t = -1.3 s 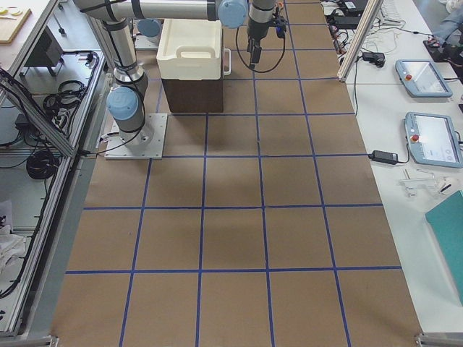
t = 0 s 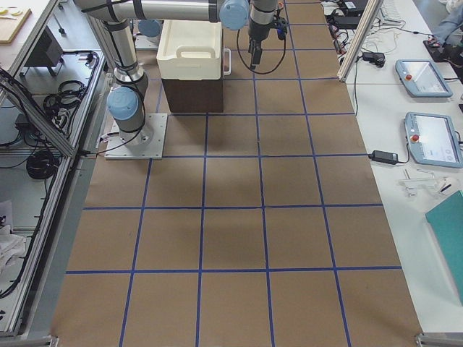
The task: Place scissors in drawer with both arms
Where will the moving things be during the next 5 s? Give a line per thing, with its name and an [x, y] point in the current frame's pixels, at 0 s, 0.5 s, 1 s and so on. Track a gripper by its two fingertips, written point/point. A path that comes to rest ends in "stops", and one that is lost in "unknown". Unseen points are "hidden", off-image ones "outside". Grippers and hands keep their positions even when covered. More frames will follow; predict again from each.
robot's left gripper: outside outside outside outside outside outside/[260, 0] [279, 4]/[265, 6] [281, 8]/[269, 10] [282, 10]/[270, 11] [282, 11]/[270, 13] [280, 13]/[274, 13]
robot's right gripper: [250, 53]/[252, 68] [252, 57]/[253, 71] [254, 52]/[258, 66] [248, 48]/[259, 60] [242, 52]/[258, 61] [239, 53]/[257, 60] [236, 55]/[254, 61] [235, 55]/[252, 60] [234, 57]/[251, 63] [230, 58]/[246, 65] [228, 60]/[244, 67]

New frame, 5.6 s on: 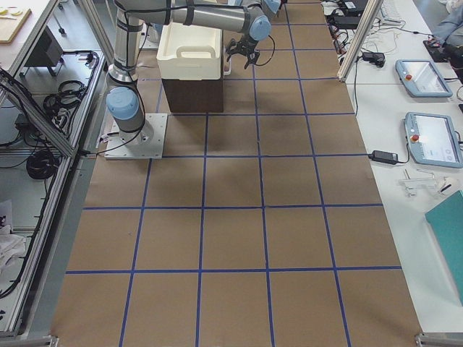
wooden drawer with white handle: [210, 64] [210, 64] [210, 64] [212, 64] [215, 64] [218, 64] [223, 64] [229, 64] [232, 65] [236, 66] [238, 66]
robot's left gripper: [281, 9]/[276, 10] [281, 7]/[276, 7] [278, 2]/[272, 2] stops
robot's right gripper: [227, 61]/[243, 68] [225, 63]/[241, 70] [227, 65]/[243, 72] [229, 66]/[245, 72] [233, 65]/[249, 70] [238, 64]/[255, 68] [245, 64]/[262, 68] [249, 64]/[265, 67] [253, 66]/[271, 69] [256, 68]/[274, 70] [261, 67]/[278, 68]

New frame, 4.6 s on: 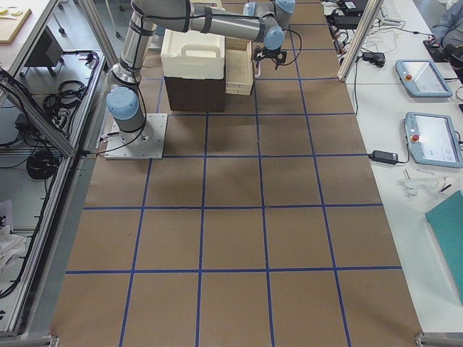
robot's left gripper: [277, 4]/[271, 4] [277, 1]/[271, 0] outside outside [273, 2]/[268, 2] [272, 2]/[266, 2] [272, 5]/[266, 4] [269, 13]/[263, 13] [262, 23]/[255, 22] [253, 32]/[246, 31] [246, 41]/[239, 40]
robot's right gripper: [257, 68]/[275, 70] [262, 67]/[279, 68] [262, 67]/[280, 68] [263, 67]/[280, 69] [263, 60]/[281, 62] [257, 45]/[277, 48] [253, 36]/[273, 41] [252, 34]/[267, 45] [251, 33]/[260, 46] [250, 36]/[257, 50] [251, 37]/[255, 51]

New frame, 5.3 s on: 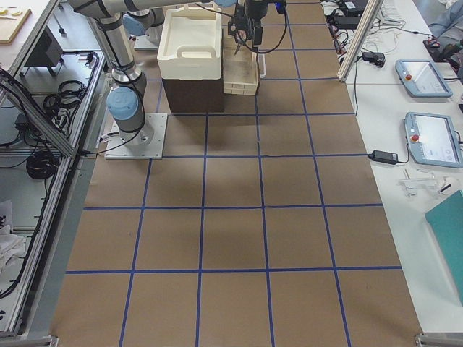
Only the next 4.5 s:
orange-handled scissors: [240, 43] [240, 53] [240, 59] stops
robot's left gripper: [244, 45]/[237, 43] [244, 50]/[237, 48] [247, 52]/[235, 49] [254, 39]/[235, 38] [259, 11]/[245, 18] outside/[250, 3] outside outside outside outside

